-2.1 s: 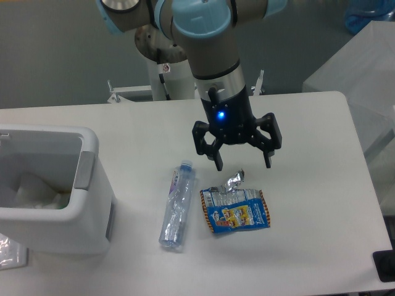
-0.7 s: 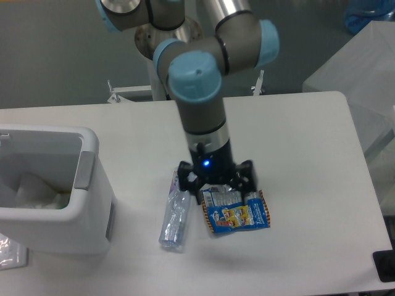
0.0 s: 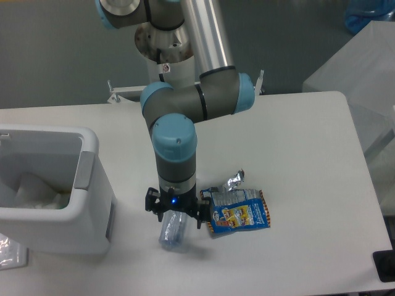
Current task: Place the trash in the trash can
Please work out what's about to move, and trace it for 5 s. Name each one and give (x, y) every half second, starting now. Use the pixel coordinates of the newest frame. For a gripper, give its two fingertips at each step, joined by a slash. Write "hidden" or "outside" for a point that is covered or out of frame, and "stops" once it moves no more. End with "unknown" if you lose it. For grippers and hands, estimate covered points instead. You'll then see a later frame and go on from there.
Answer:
clear plastic bottle: (177, 207) (177, 207) (177, 207) (177, 207) (178, 207) (178, 207) (178, 207) (178, 206) (180, 205) (192, 213) (201, 218)
gripper: (198, 226)/(162, 219) (194, 232)/(160, 225) (194, 234)/(160, 227) (190, 243)/(157, 237) (189, 242)/(156, 236) (187, 242)/(154, 235) (181, 240)/(158, 236) (182, 240)/(160, 235) (184, 240)/(163, 235) (192, 246)/(167, 243) (234, 245)/(200, 250)

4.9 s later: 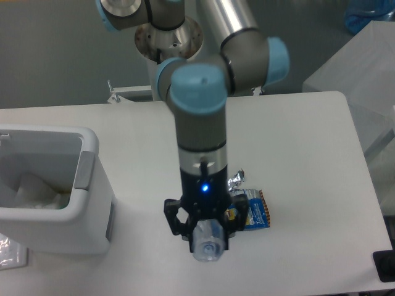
clear plastic bottle: (202, 219) (181, 207) (110, 174) (56, 185) (46, 197) stops
gripper: (223, 243)/(191, 245) (211, 228)/(171, 234) (114, 187)/(65, 188) (17, 210)/outside (17, 210)/outside (121, 203)/(62, 204) (255, 197)/(208, 200) (287, 196)/(239, 198) (287, 196)/(239, 199) (268, 202)/(225, 198) (249, 180)/(219, 167)

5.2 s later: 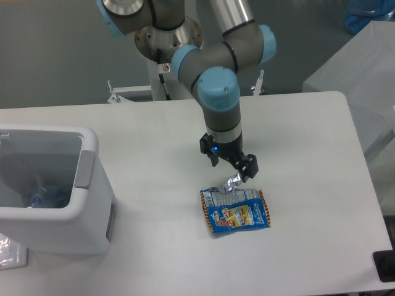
blue snack wrapper: (235, 209) (235, 209) (235, 209) (235, 209) (234, 210) (234, 214) (227, 216) (193, 202) (158, 187) (104, 162) (36, 136)
gripper: (244, 179)/(216, 164) (239, 181)/(214, 164) (238, 184)/(215, 168) (232, 185)/(218, 175) (226, 186)/(225, 186) (220, 191)/(220, 191) (218, 206)/(218, 206) (210, 228)/(210, 228) (165, 179)/(165, 179) (76, 123)/(76, 123) outside

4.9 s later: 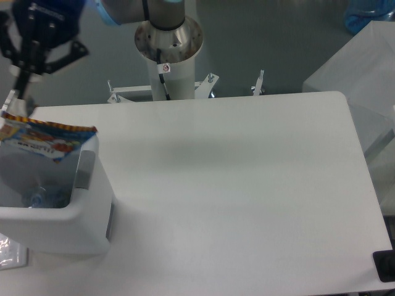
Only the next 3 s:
blue snack wrapper: (44, 136) (7, 139) (38, 169) (48, 184) (53, 185) stops
gripper: (12, 95)/(12, 95) outside (17, 142)/(17, 142) (35, 172)/(35, 172) (51, 180)/(16, 169) (120, 180)/(74, 164) (224, 179)/(180, 171)

